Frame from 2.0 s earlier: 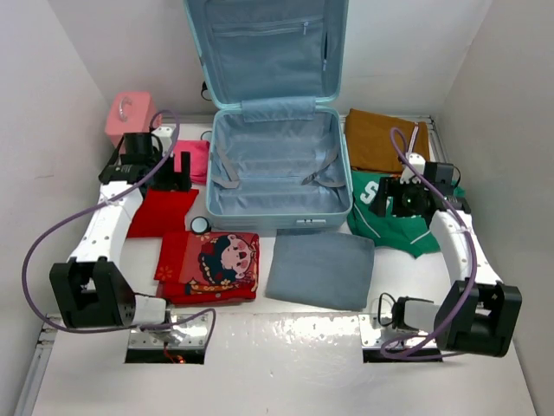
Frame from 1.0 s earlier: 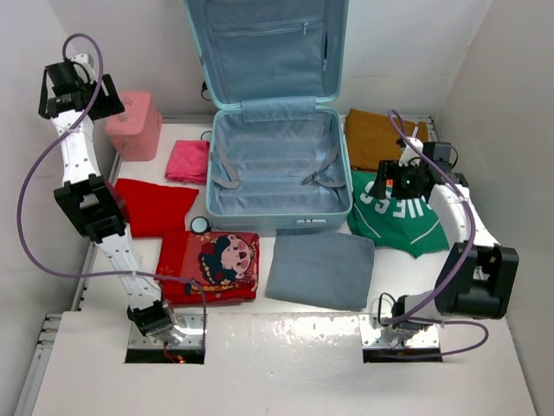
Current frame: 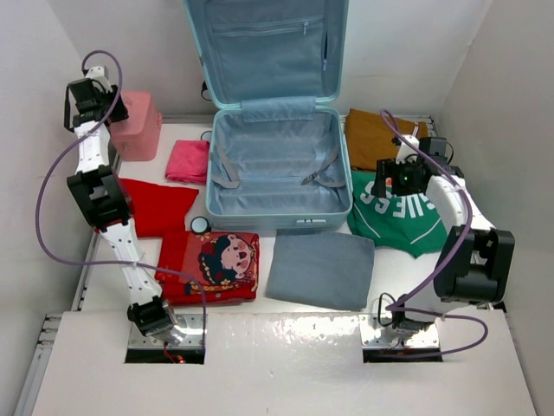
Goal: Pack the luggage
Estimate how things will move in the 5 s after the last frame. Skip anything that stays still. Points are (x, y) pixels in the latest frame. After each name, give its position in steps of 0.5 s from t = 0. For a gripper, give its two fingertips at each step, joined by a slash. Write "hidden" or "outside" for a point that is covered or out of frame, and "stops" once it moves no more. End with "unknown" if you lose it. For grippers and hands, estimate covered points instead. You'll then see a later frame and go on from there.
pink cosmetic case: (134, 126) (155, 97) (176, 69) (226, 67) (269, 115) (265, 128) (279, 139) (303, 165) (307, 151) (316, 145) (330, 150)
brown folded garment: (387, 143) (387, 143) (387, 143) (387, 143) (387, 143) (387, 143) (387, 143) (387, 143) (388, 143) (391, 143) (400, 143)
green GUESS shirt: (405, 212) (405, 212) (405, 212) (405, 212) (405, 212) (405, 212) (405, 212) (405, 212) (406, 212) (411, 213) (421, 215)
light blue suitcase: (274, 116) (274, 116) (274, 116) (274, 116) (274, 116) (274, 116) (274, 116) (274, 116) (275, 116) (282, 116) (298, 117)
robot's left gripper: (115, 111)/(127, 110) (129, 106)/(129, 106) (117, 66)/(117, 66) (202, 50)/(202, 51) (254, 103)/(255, 103) (249, 99)/(249, 99) (269, 114)/(269, 114) (285, 153)/(285, 153) (287, 132)/(288, 132) (291, 143)/(294, 143) (295, 157)/(315, 156)
robot's right gripper: (373, 192)/(395, 190) (375, 195)/(397, 191) (368, 181)/(385, 182) (335, 153)/(336, 153) (276, 138)/(277, 139) (272, 141)/(272, 142) (292, 152)/(292, 153) (321, 166)/(321, 167) (327, 142)/(327, 142) (335, 125)/(336, 126) (312, 110)/(318, 112)

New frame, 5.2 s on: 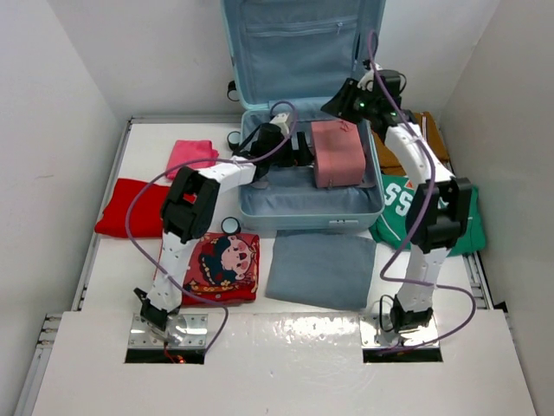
light blue suitcase: (307, 117) (307, 117) (307, 117) (304, 117) (300, 117) stops
robot's left gripper: (291, 157)/(314, 157) (244, 89)/(273, 91) (186, 138)/(215, 134) (165, 157)/(193, 152) (166, 160)/(193, 155) (166, 162)/(193, 157) (165, 157)/(192, 152) stops
robot's right gripper: (323, 108)/(331, 111) (363, 114)/(374, 117) (390, 152)/(401, 155) (398, 147)/(411, 150) (374, 150)/(386, 152) (367, 143)/(382, 144) (366, 138)/(386, 139) (368, 156)/(381, 156) (375, 161)/(386, 163) (390, 164)/(407, 167) (369, 151)/(389, 150)

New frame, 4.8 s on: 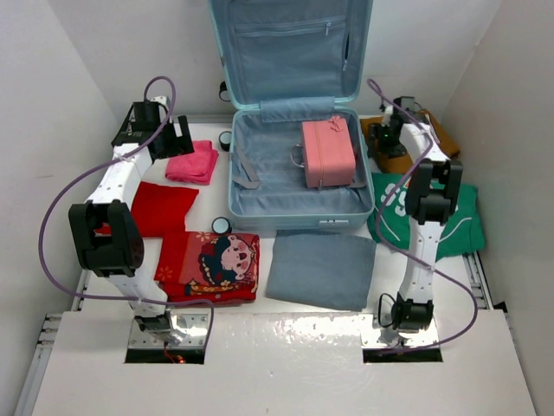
brown folded garment: (409, 142) (410, 142) (410, 141) (420, 130) (366, 117) (345, 121) (325, 126) (316, 137) (314, 140) (312, 139) (308, 141)
robot's left gripper: (164, 153)/(192, 148) (161, 154)/(189, 149) (161, 152)/(188, 148) (163, 153)/(190, 148) (166, 169)/(192, 164) (194, 168)/(219, 167) (227, 142)/(247, 137) (262, 135)/(276, 123) (272, 114)/(282, 98) (274, 132)/(284, 116) (279, 125)/(284, 116)
robot's right gripper: (369, 157)/(388, 157) (373, 156)/(390, 155) (389, 154)/(389, 154) (412, 113)/(413, 113) (364, 94)/(364, 94) (328, 95)/(328, 95) (299, 114)/(300, 114) (285, 125)/(285, 125) (282, 132)/(282, 132) (280, 129)/(280, 129) (274, 134)/(274, 134)

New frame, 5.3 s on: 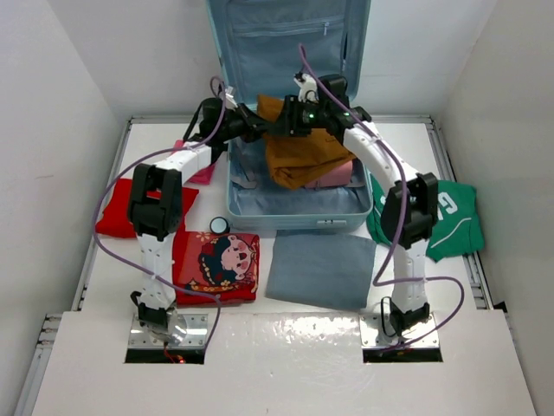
brown folded garment: (306, 143) (299, 142) (292, 141) (289, 140) (286, 140) (271, 141) (280, 150) (272, 155) (265, 158) stops
robot's left gripper: (274, 126)/(275, 125) (261, 131)/(262, 130) (258, 132)/(260, 131) (258, 133)/(259, 132) (258, 134)/(259, 133) (240, 130)/(242, 129) (258, 140)/(260, 141) (256, 154)/(258, 155) (237, 133)/(256, 151) (210, 85)/(237, 89) (248, 117)/(258, 119)
robot's right gripper: (271, 132)/(279, 133) (339, 115)/(349, 118) (326, 138)/(333, 140) (340, 161)/(340, 161) (321, 167)/(322, 167) (350, 167)/(351, 167) (350, 172)/(351, 172) (349, 167)/(350, 167) stops

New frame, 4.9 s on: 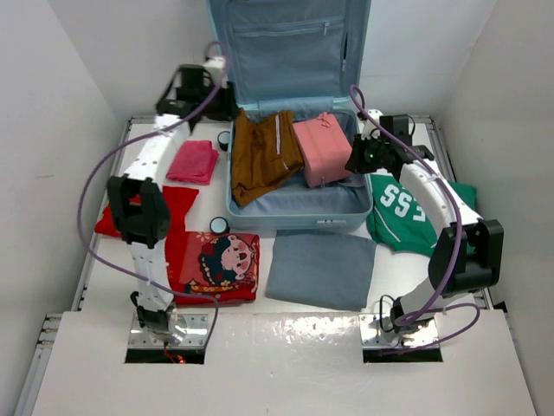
robot's left gripper: (230, 110)/(241, 112) (250, 147)/(260, 148) (265, 156)/(274, 159) (287, 165)/(296, 168) (212, 104)/(237, 116) (200, 135)/(225, 142) (179, 136)/(206, 139) (175, 143)/(201, 143) (174, 144)/(199, 143) (174, 147)/(200, 146) (168, 148)/(194, 146)
robot's right gripper: (346, 167)/(347, 166) (348, 168)/(349, 168) (349, 168)/(350, 168) (348, 167)/(350, 167) (351, 187)/(362, 183) (392, 211)/(417, 214) (376, 223)/(403, 234) (390, 215)/(416, 229) (398, 205)/(425, 217) (379, 194)/(405, 205) (386, 204)/(400, 209)

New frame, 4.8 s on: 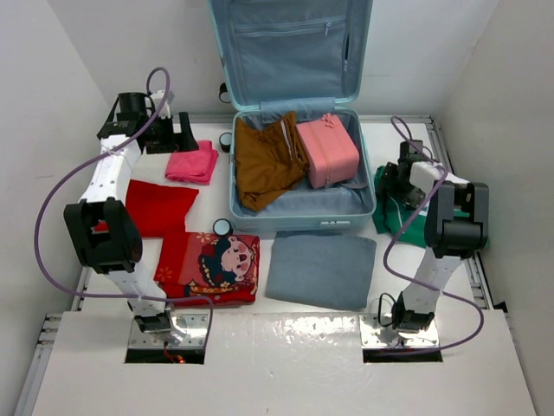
green GUESS shirt: (428, 210) (420, 206) (379, 180) (347, 175) (321, 181) (295, 187) stops
robot's left gripper: (172, 149)/(197, 147) (166, 148)/(192, 145) (169, 150)/(193, 147) (170, 165)/(194, 160) (161, 178)/(185, 172) (173, 171)/(194, 168) (266, 175)/(271, 183) (316, 200)/(320, 205) (309, 208)/(316, 216) (257, 125)/(281, 142) (181, 206)/(208, 212)
robot's right gripper: (380, 198)/(406, 209) (396, 207)/(397, 208) (379, 171)/(381, 172) (310, 186)/(311, 187) (262, 194)/(264, 195) (250, 192)/(261, 194) (314, 165)/(315, 165) (352, 185)/(352, 185) (364, 183)/(365, 183) (348, 182)/(357, 181) (352, 202)/(363, 201)

